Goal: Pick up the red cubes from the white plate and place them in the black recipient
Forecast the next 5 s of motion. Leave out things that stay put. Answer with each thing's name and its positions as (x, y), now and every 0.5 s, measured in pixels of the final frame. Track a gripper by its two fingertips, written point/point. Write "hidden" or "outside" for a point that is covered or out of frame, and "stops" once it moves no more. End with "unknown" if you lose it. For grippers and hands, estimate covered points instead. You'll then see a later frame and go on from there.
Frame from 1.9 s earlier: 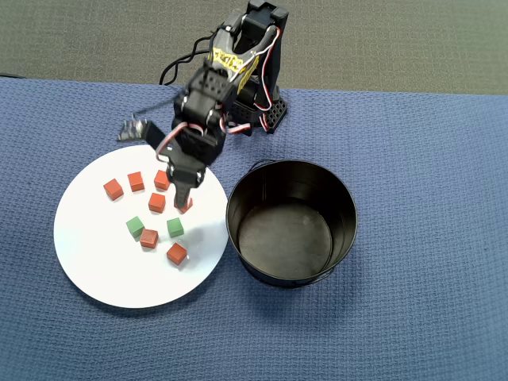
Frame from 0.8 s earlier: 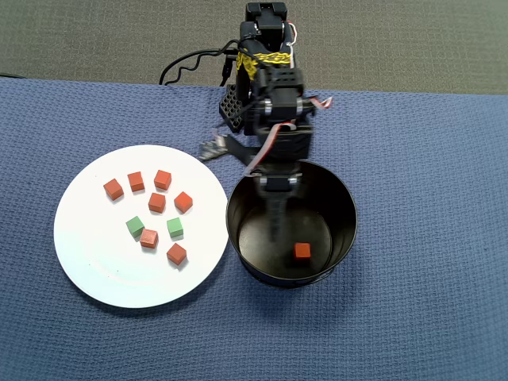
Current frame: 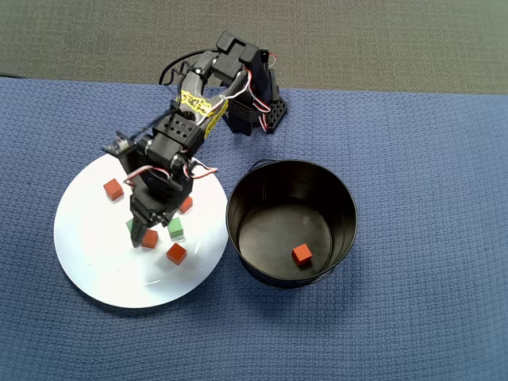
red cube: (302, 254) (302, 254) (302, 254) (302, 254) (302, 254) (314, 243) (321, 235) stops
red cube: (176, 254) (177, 255) (177, 255) (187, 251) (234, 234) (258, 243) (260, 253) stops
gripper: (162, 231)/(145, 243) (186, 244)/(172, 258) (185, 253)/(175, 263) (184, 251)/(182, 254) (200, 218)/(198, 220) (262, 227)/(256, 248) (162, 221)/(154, 241) (155, 225)/(147, 244) (156, 228)/(149, 246) (145, 235)/(140, 247) (146, 234)/(142, 244)

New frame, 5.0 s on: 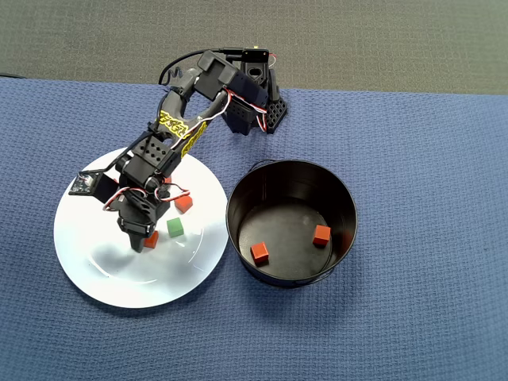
red cube: (149, 238) (172, 230) (195, 222) (224, 217) (279, 224) (312, 228) stops
red cube: (183, 202) (183, 202) (183, 202) (183, 202) (183, 202) (183, 202) (183, 202) (183, 202) (183, 202) (187, 198) (172, 196)
gripper: (146, 234)/(142, 244) (148, 233)/(145, 240) (141, 226)/(140, 228) (225, 215)/(225, 218) (236, 211)/(239, 234) (164, 199)/(160, 213) (173, 190)/(162, 203) (187, 193)/(178, 206) (190, 197)/(184, 206) (191, 195)/(189, 199) (178, 195)/(176, 198)

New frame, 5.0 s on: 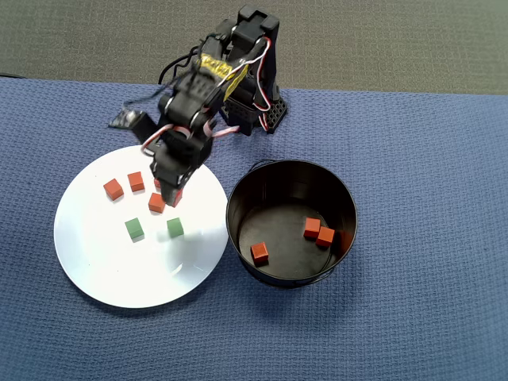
red cube: (172, 196) (266, 212) (315, 250) stops
red cube: (157, 202) (157, 202) (157, 202) (157, 202) (158, 203) (158, 203) (158, 203) (163, 203) (186, 201) (209, 200) (274, 231)
gripper: (178, 195)/(176, 198) (269, 211)/(269, 214) (227, 204)/(225, 223) (166, 186)/(167, 199) (157, 190)/(157, 205) (153, 193)/(149, 206) (153, 196)/(149, 206) (157, 198)/(154, 206) (158, 199)/(158, 201) (186, 198)/(185, 200) (269, 196)/(275, 220)

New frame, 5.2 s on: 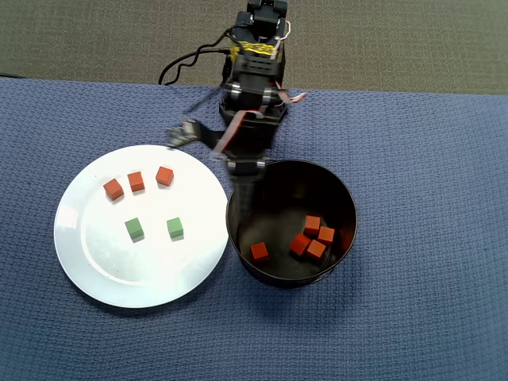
red cube: (299, 244) (296, 251) (295, 252) (295, 252) (295, 252) (295, 252) (295, 252) (295, 252) (304, 251) stops
red cube: (164, 176) (164, 176) (164, 176) (164, 176) (164, 176) (160, 176) (161, 180) (190, 190) (260, 233) (283, 248) (283, 248)
gripper: (239, 195)/(244, 219) (163, 175)/(176, 197) (161, 167)/(182, 182) (155, 171)/(176, 186) (156, 169)/(173, 180) (153, 173)/(165, 180) (150, 176)/(152, 178) (178, 188)/(179, 190) (270, 205)/(278, 218) (187, 196)/(186, 215) (138, 181)/(129, 199)

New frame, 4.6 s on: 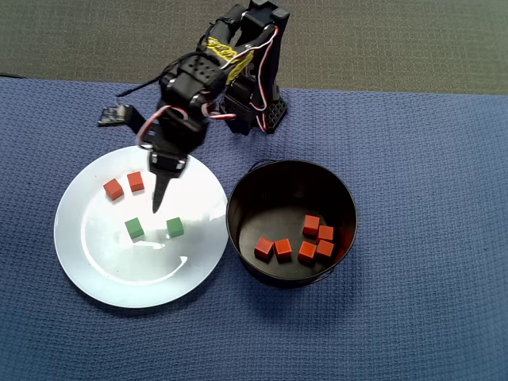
red cube: (283, 248) (283, 248) (283, 248) (283, 248) (283, 248) (283, 248) (284, 255) (286, 266) (287, 271) stops
red cube: (136, 182) (136, 182) (136, 182) (136, 182) (140, 182) (160, 185) (210, 192) (273, 202) (298, 206) stops
gripper: (163, 191)/(159, 209) (140, 182)/(132, 200) (137, 168)/(149, 187) (128, 175)/(136, 193) (127, 180)/(128, 182) (140, 181)/(140, 184) (238, 196)/(239, 198) (200, 194)/(208, 216) (125, 168)/(135, 188) (117, 176)/(126, 192) (107, 182)/(114, 195)

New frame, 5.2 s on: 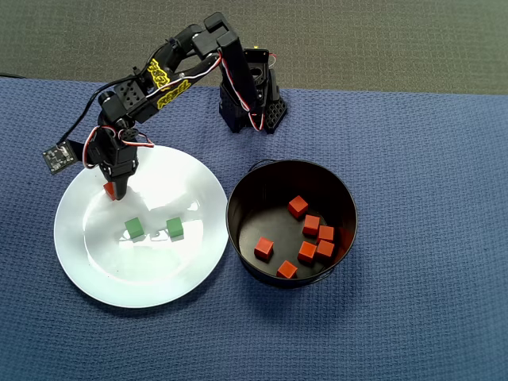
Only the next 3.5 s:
red cube: (113, 189) (108, 185) (154, 187) (261, 226) (298, 232) stops
gripper: (106, 184)/(111, 193) (103, 185)/(104, 187) (140, 187)/(141, 189) (258, 197)/(260, 201) (242, 186)/(243, 197) (236, 180)/(235, 187) (211, 168)/(206, 174) (220, 175)/(217, 183)

